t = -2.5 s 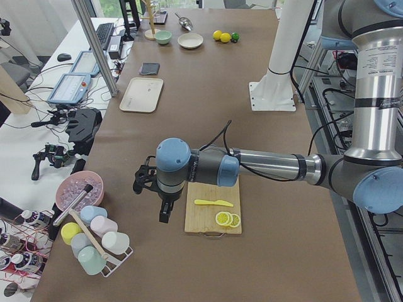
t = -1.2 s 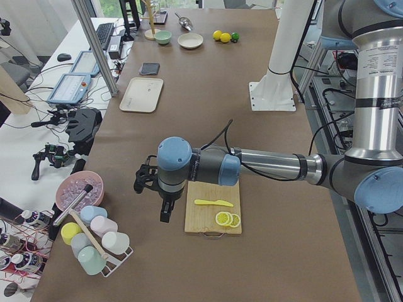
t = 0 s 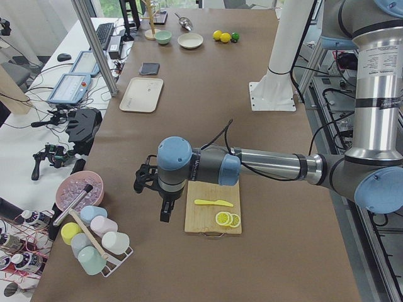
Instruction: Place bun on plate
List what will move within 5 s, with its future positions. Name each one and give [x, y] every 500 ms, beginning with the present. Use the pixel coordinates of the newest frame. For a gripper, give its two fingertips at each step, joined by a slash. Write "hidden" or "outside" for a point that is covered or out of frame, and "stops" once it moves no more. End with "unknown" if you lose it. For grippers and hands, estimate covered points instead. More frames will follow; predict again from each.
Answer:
robot's right gripper: [198, 4]/[197, 0] [198, 4]/[197, 0] [198, 4]/[198, 0] [198, 5]/[197, 0] [193, 12]/[193, 7] [192, 23]/[191, 19] [193, 28]/[191, 23] [192, 31]/[191, 26] [193, 35]/[192, 30] [195, 37]/[194, 32] [196, 37]/[196, 33]

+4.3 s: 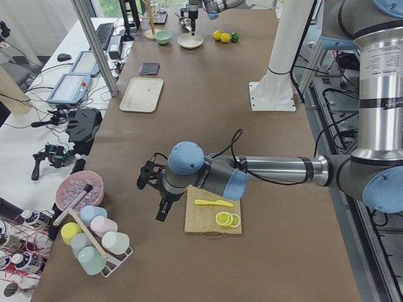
round cream plate: [190, 41] [192, 41] [194, 41] [193, 40] [188, 37] [189, 50] [193, 73] [196, 93] stops
robot's left gripper: [161, 216]/[170, 193] [160, 215]/[169, 192] [159, 214]/[169, 191] [159, 212]/[168, 189] [159, 211]/[168, 189] [159, 212]/[169, 190] [159, 212]/[169, 190] [163, 201]/[170, 179] [169, 180]/[174, 160] [181, 167]/[184, 149] [191, 166]/[194, 150]
robot's right gripper: [194, 36]/[193, 31] [195, 37]/[195, 32] [196, 37]/[196, 35] [195, 36]/[195, 36] [191, 31]/[191, 31] [188, 42]/[188, 42] [193, 71]/[193, 71] [200, 85]/[201, 85] [199, 85]/[200, 84] [193, 78]/[196, 74] [185, 69]/[189, 66]

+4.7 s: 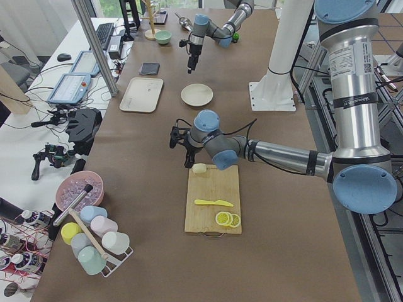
small pale bun: [199, 169] [199, 169] [199, 169] [199, 169] [199, 169] [199, 168] [194, 160] [186, 125] [182, 101] [188, 99] [195, 97]
robot's left gripper: [186, 165]/[188, 148] [192, 170]/[194, 154] [194, 174]/[197, 159] [197, 174]/[199, 161] [198, 173]/[200, 165] [199, 170]/[200, 168] [194, 160]/[194, 158] [176, 126]/[177, 124] [184, 99]/[184, 97] [194, 95]/[195, 93] [198, 95]/[198, 92]
robot's right gripper: [190, 74]/[193, 71] [185, 68]/[188, 65] [183, 67]/[187, 64] [183, 66]/[187, 64] [183, 66]/[187, 64] [183, 66]/[187, 63] [183, 66]/[187, 63] [182, 61]/[186, 58] [180, 49]/[183, 45] [179, 46]/[182, 42] [179, 45]/[182, 42]

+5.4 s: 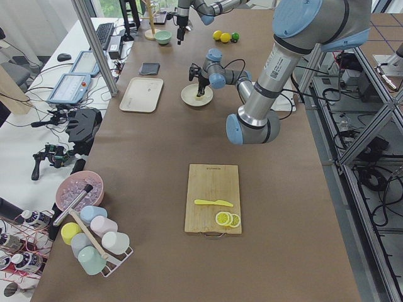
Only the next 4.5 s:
robot's left gripper: [199, 97]/[199, 94] [199, 97]/[199, 90] [185, 96]/[186, 86] [159, 110]/[162, 99] [147, 127]/[150, 117] [137, 149]/[143, 136] [142, 187]/[149, 167] [164, 215]/[169, 191] [170, 216]/[174, 192] [170, 217]/[174, 193]
robot's right gripper: [179, 45]/[182, 42] [179, 45]/[182, 41] [181, 44]/[184, 40] [185, 30]/[186, 25] [189, 13]/[189, 8] [191, 6]/[190, 1] stops

